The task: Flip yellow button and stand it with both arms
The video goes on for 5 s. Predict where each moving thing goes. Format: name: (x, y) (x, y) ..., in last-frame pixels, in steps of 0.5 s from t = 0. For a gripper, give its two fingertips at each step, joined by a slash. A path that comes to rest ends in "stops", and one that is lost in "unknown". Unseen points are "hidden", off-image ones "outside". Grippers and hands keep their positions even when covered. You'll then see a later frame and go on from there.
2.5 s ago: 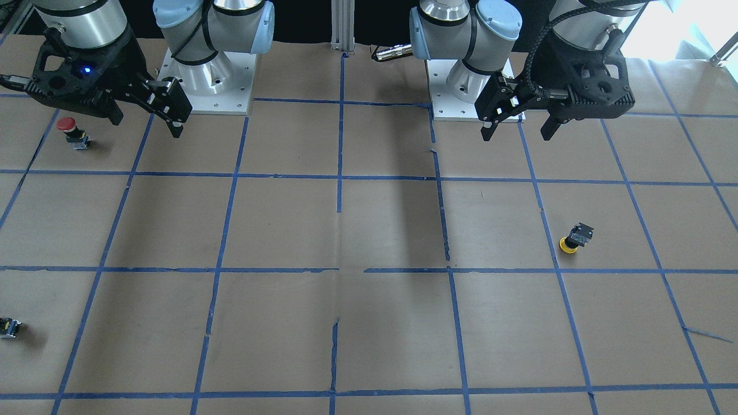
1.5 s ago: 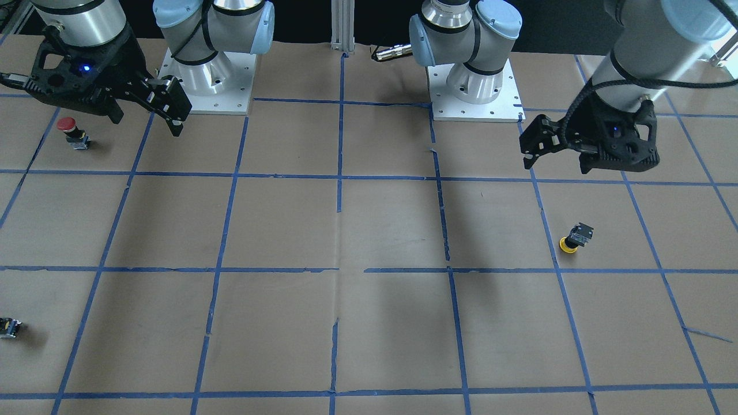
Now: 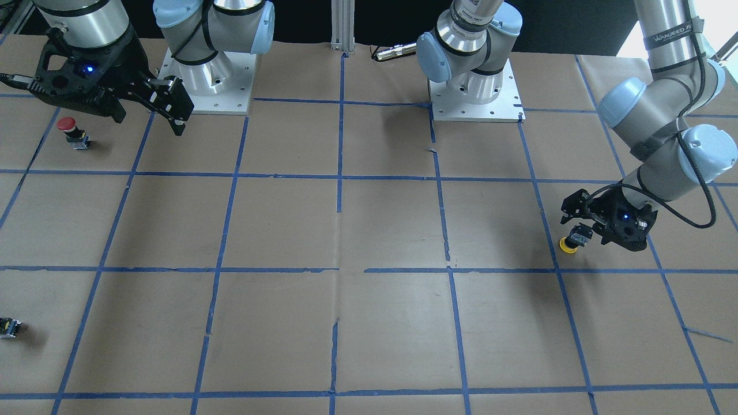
yellow push button: (575, 239) (570, 238) (565, 238) (556, 235) (472, 193) (388, 152) (351, 131) (334, 119) (317, 108) stops
robot's left gripper: (600, 240)/(563, 221) (593, 242)/(561, 225) (586, 241)/(570, 233) (564, 235)/(548, 225) (479, 201)/(468, 188) (395, 157)/(390, 139) (338, 120)/(339, 100) (322, 114)/(324, 94) (317, 110)/(320, 90) stops
robot's right gripper: (179, 131)/(124, 119) (179, 131)/(125, 119) (179, 129)/(125, 117) (180, 128)/(126, 116) (184, 158)/(137, 140) (211, 200)/(180, 173) (235, 194)/(224, 158) (270, 160)/(263, 124) (289, 151)/(279, 115) (290, 139)/(280, 103) (293, 131)/(284, 100)

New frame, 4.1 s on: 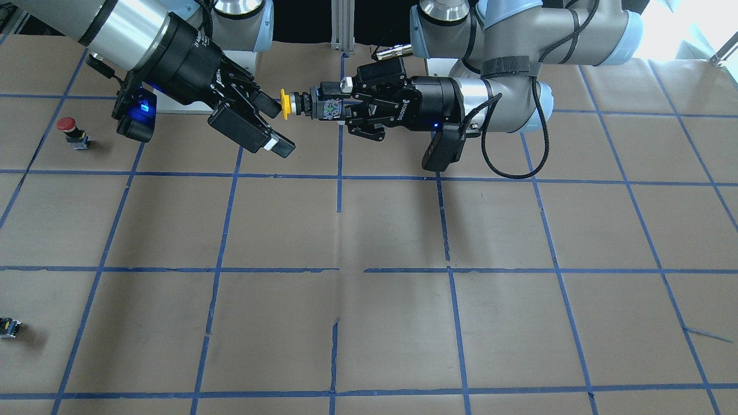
yellow push button: (312, 105) (312, 104) (312, 104) (312, 104) (311, 104) (248, 127) (175, 153) (94, 189) (51, 208) (35, 216) (35, 218)
robot's left gripper: (317, 110)/(320, 90) (317, 110)/(320, 90) (317, 108)/(320, 88) (317, 107)/(320, 87) (320, 116)/(325, 78) (325, 116)/(330, 72) (337, 125)/(330, 86) (365, 147)/(342, 118) (421, 177)/(383, 158) (504, 175)/(452, 169) (540, 164)/(484, 162)
robot's right gripper: (290, 149)/(279, 113) (291, 133)/(280, 99) (294, 130)/(285, 101) (296, 123)/(291, 106) (294, 125)/(289, 108) (260, 141)/(256, 124) (164, 171)/(155, 159) (85, 199)/(66, 197) (53, 217)/(29, 223) (38, 213)/(15, 224) (29, 216)/(7, 228)

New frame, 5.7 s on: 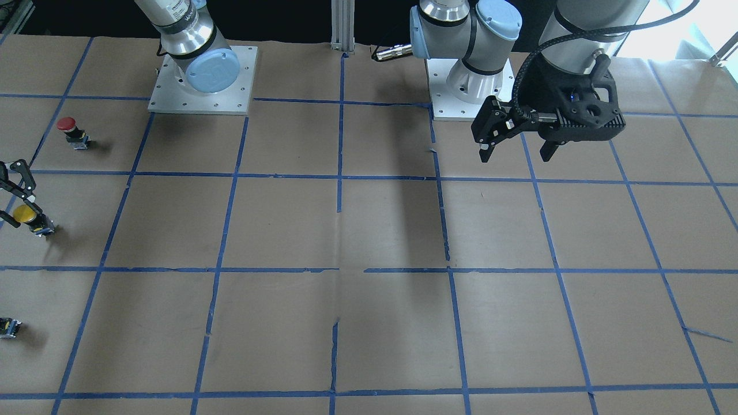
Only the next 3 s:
robot's left gripper: (540, 158)/(485, 158) (544, 153)/(488, 155) (543, 153)/(488, 155) (543, 152)/(488, 154) (543, 150)/(487, 152) (536, 144)/(479, 141) (539, 146)/(482, 143)
robot's right gripper: (39, 214)/(20, 226) (46, 213)/(26, 226) (31, 193)/outside (18, 171)/outside (78, 144)/(29, 135) (172, 122)/(123, 108) (196, 117)/(147, 103)

